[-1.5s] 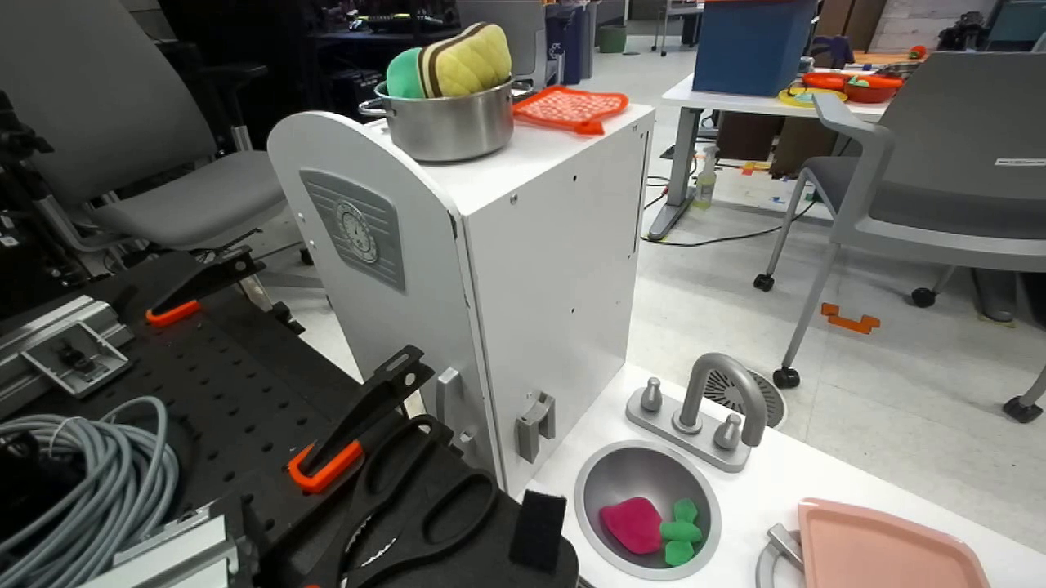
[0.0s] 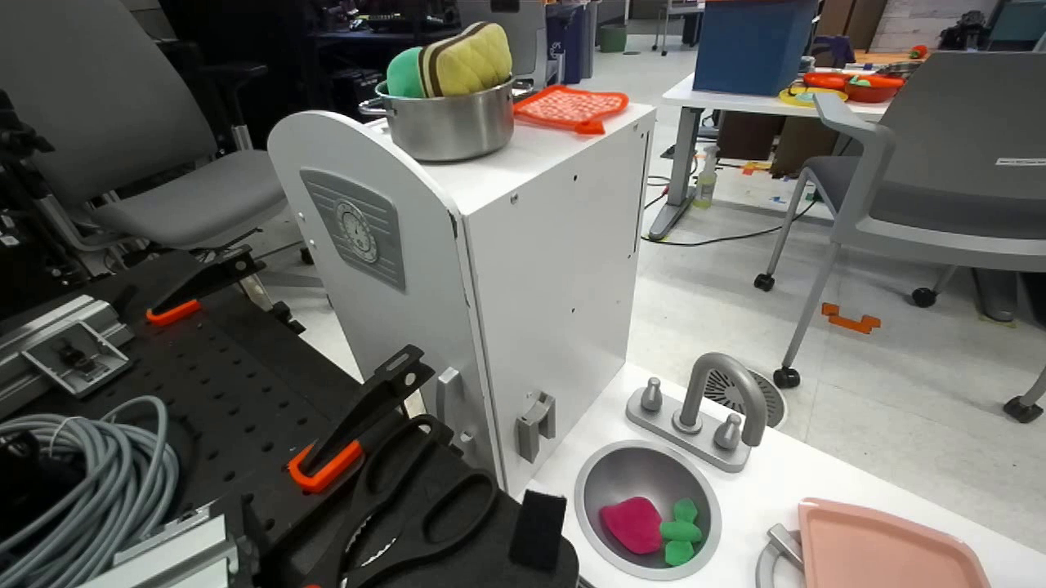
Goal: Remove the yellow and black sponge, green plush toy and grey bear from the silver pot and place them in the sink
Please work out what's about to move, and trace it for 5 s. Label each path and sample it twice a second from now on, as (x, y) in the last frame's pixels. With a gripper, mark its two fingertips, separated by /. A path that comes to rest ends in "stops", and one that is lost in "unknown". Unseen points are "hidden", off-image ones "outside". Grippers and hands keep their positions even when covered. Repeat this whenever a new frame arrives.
black robot gripper: outside outside outside outside (407, 28)/(496, 39) (421, 29)/(511, 39) (431, 30)/(520, 40) (428, 36)/(515, 45) (437, 49)/(505, 59) (458, 57)/(489, 65) (472, 49)/(488, 53)

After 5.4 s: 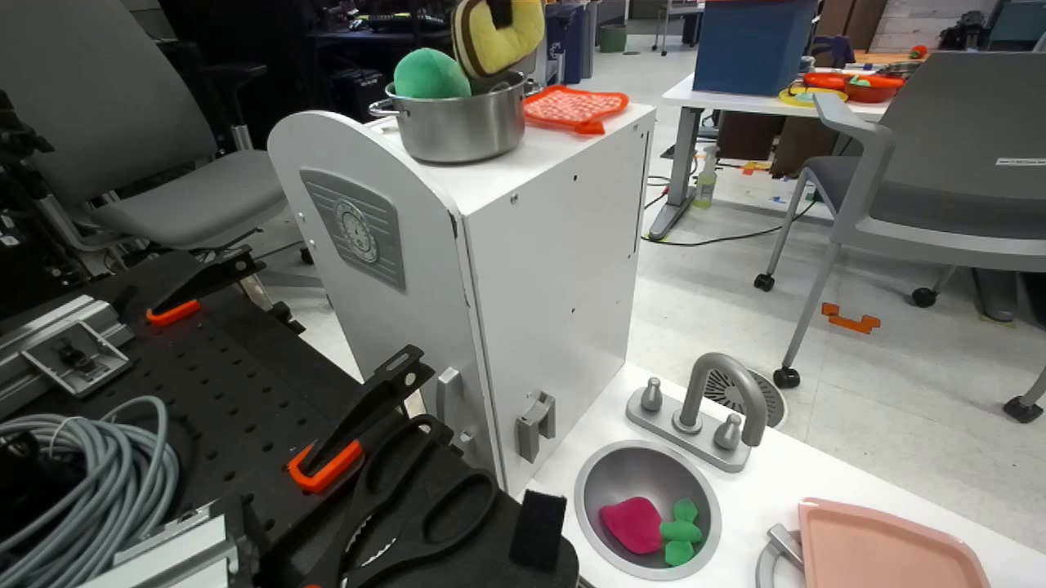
yellow and black striped sponge: (497, 33) (556, 22) (615, 11) (717, 23) (773, 28) (777, 39) (792, 19) (780, 7) (716, 194) (667, 415) (650, 488)
black robot gripper: (487, 23)/(502, 26) outside outside (682, 3)/(698, 8) outside (771, 28)/(788, 36) outside outside outside outside outside

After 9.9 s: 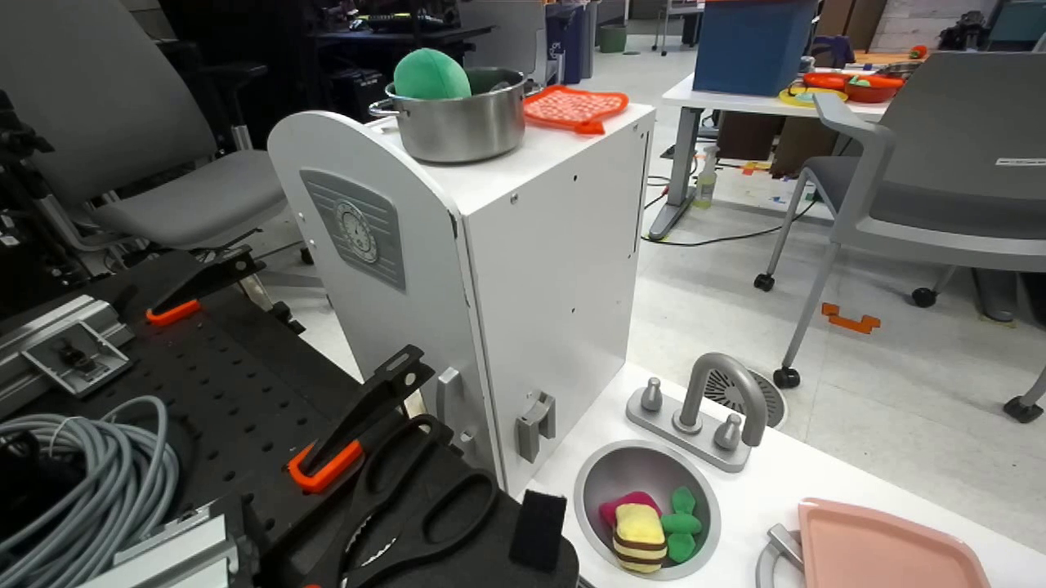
round green plush toy: (431, 87) (431, 87) (431, 87) (433, 87) (435, 87) (438, 85) (460, 61) (482, 37) (509, 21) (561, 53) (614, 86)
black robot gripper: outside outside (386, 44)/(469, 49) (398, 52)/(458, 58) (410, 61)/(448, 67) (422, 69)/(438, 75) outside outside outside outside outside

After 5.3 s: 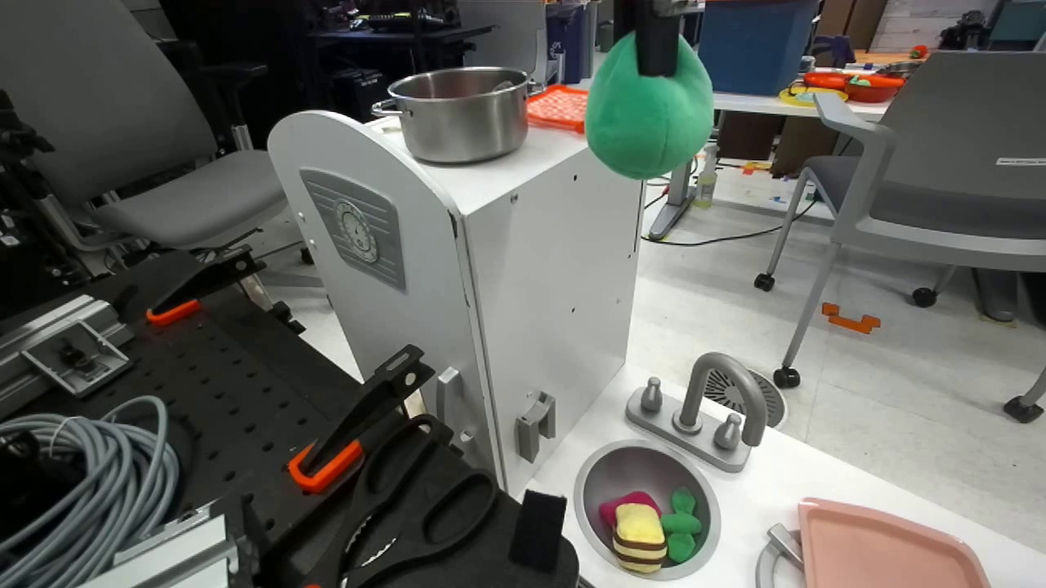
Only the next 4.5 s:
round green plush toy: (649, 108) (712, 139) (710, 139) (657, 306) (657, 458) (667, 482) stops
black robot gripper: (633, 64)/(657, 75) (695, 102)/(720, 115) (696, 111)/(717, 120) (673, 97)/(720, 119) (653, 71)/(742, 110) (640, 60)/(740, 103) outside outside outside outside

